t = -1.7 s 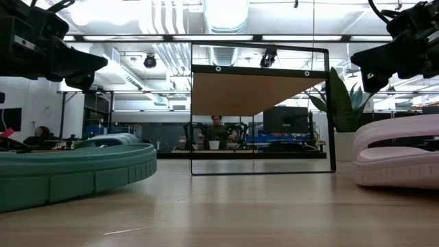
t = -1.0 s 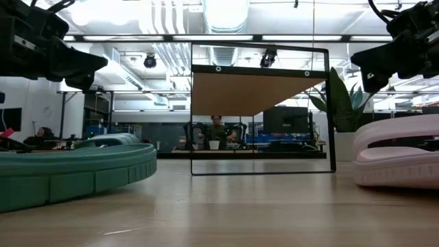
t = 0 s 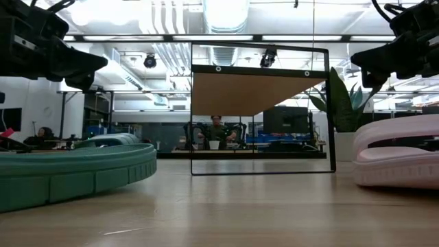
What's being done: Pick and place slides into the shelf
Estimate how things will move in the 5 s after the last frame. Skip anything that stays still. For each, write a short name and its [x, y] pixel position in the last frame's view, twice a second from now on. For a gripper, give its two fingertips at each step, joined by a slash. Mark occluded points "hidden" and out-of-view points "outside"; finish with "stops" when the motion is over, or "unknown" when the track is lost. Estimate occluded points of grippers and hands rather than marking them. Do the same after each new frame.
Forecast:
robot's left gripper: [105, 71]/[105, 71] [106, 60]/[106, 60] [110, 34]/[110, 34] [112, 14]/[104, 6] [111, 9]/outside [111, 9]/outside [114, 15]/[106, 5] stops
robot's right gripper: [347, 72]/[346, 72] [347, 48]/[347, 48] [355, 1]/[350, 6] outside outside outside [362, 5]/[339, 21] [406, 128]/[385, 104] [412, 184]/[388, 146] [398, 187]/[379, 151] [377, 180]/[355, 145]

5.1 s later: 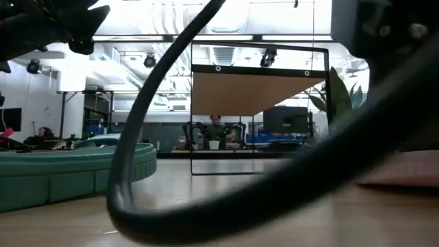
pink slide sandal: [414, 154] [415, 156] [418, 153] [410, 95] [378, 24] hidden hidden hidden hidden hidden hidden
robot's left gripper: [115, 15]/[106, 6] [115, 15]/[106, 6] [115, 15]/[106, 5] [115, 15]/[106, 6] [115, 15]/[106, 6] [114, 15]/[106, 5] outside outside outside outside outside
robot's right gripper: [379, 180]/[355, 146] [376, 178]/[360, 154] [383, 165]/[383, 164] [365, 80]/[364, 80] outside outside outside outside outside outside outside

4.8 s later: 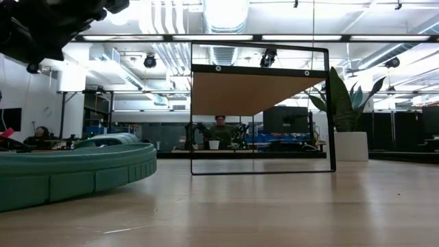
pink slide sandal: hidden hidden hidden [197, 15] [207, 34] [226, 49] [242, 59] [244, 63] [240, 58] [240, 55] [241, 60]
robot's left gripper: outside outside outside [153, 21]/[153, 23] [167, 50]/[167, 53] [180, 63]/[180, 67] [198, 70]/[197, 74] [198, 67]/[197, 71] [192, 63]/[191, 68] [191, 61]/[190, 67] [195, 58]/[192, 76]

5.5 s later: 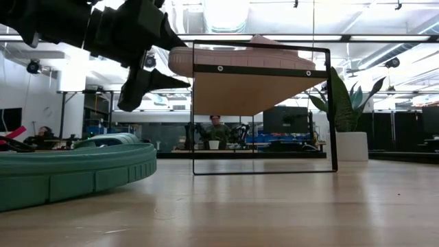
robot's left gripper: [190, 58]/[186, 85] [171, 40]/[170, 64] [152, 41]/[147, 60] outside outside [123, 7]/[100, 4] [123, 11]/[100, 7] [126, 22]/[102, 22] [128, 35]/[103, 38] stops

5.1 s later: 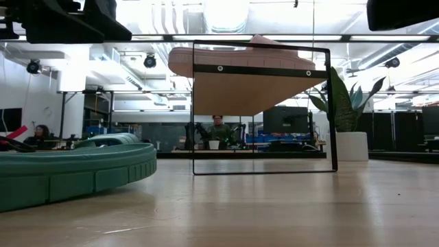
pink slide sandal: hidden hidden hidden hidden hidden hidden [393, 41] [305, 22] hidden hidden hidden
robot's left gripper: [128, 36]/[103, 39] [128, 37]/[103, 40] [125, 46]/[100, 50] [124, 51]/[99, 55] [124, 51]/[99, 55] [125, 47]/[100, 51] [126, 47]/[101, 50] [128, 40]/[103, 42] outside outside outside
robot's right gripper: outside outside outside outside outside outside [321, 8]/[321, 8] outside outside outside outside

